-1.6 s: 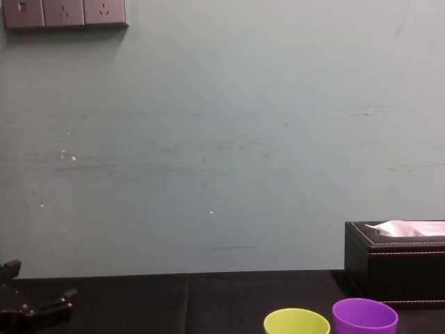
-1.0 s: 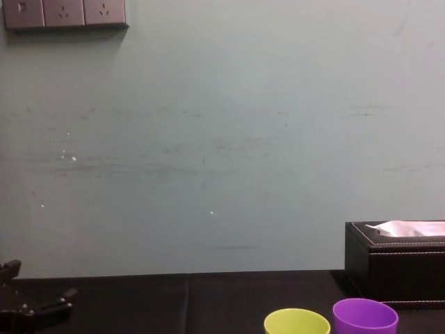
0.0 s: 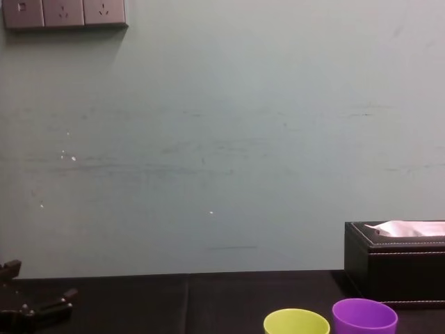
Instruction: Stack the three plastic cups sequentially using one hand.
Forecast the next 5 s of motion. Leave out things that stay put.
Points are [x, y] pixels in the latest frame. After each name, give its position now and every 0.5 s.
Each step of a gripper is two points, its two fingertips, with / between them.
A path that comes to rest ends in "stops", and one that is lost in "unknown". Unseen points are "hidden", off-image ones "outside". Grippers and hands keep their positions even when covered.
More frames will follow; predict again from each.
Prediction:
blue plastic cup: hidden hidden [300, 255] [299, 264] [298, 277] [298, 287] [296, 292] [296, 305] [297, 324] stops
right gripper: outside outside [268, 253]/[306, 232] [267, 262]/[304, 242] [266, 276]/[303, 255] [267, 286]/[302, 264] [266, 292]/[301, 270] [264, 294]/[301, 269] [264, 289]/[304, 261] [295, 287]/[335, 257] [366, 308]/[403, 274]

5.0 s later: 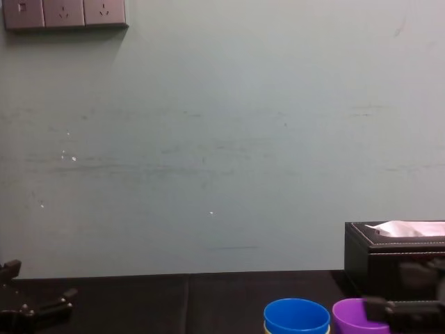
purple plastic cup: [364, 324] [364, 324] [364, 324] [364, 324] [364, 324] [364, 324] [364, 324] [364, 323] [363, 323] [363, 320] [359, 289]
right gripper: [366, 308]/[403, 274] outside outside [372, 333]/[414, 333] [349, 333]/[391, 333] [338, 333]/[380, 333] [335, 333]/[378, 333] [337, 333]/[376, 333] [341, 333]/[374, 333] [341, 333]/[375, 333] [340, 299]/[373, 282]

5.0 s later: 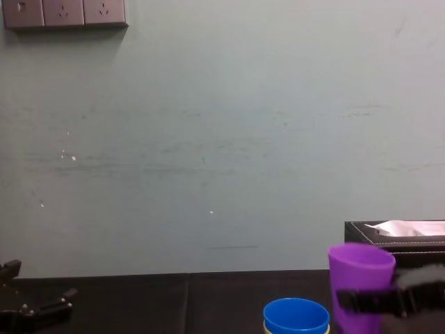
purple plastic cup: [359, 289] [339, 263] [318, 237] [311, 248] [304, 259] [297, 269] [297, 278] [296, 289] [295, 303] [296, 316] [296, 318]
right gripper: [340, 299]/[373, 282] [319, 272]/[351, 257] [298, 245]/[330, 231] [291, 256]/[323, 241] [283, 267]/[316, 251] [277, 278]/[310, 261] [277, 289]/[309, 270] [276, 301]/[307, 281] [274, 307]/[308, 283] [272, 309]/[311, 280] [276, 297]/[317, 270]

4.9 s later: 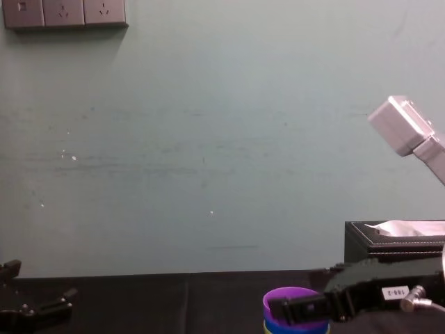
right gripper: [272, 308]/[311, 279] [295, 250]/[340, 232] [353, 278]/[406, 264] [366, 303]/[422, 289] [366, 310]/[422, 296] stops

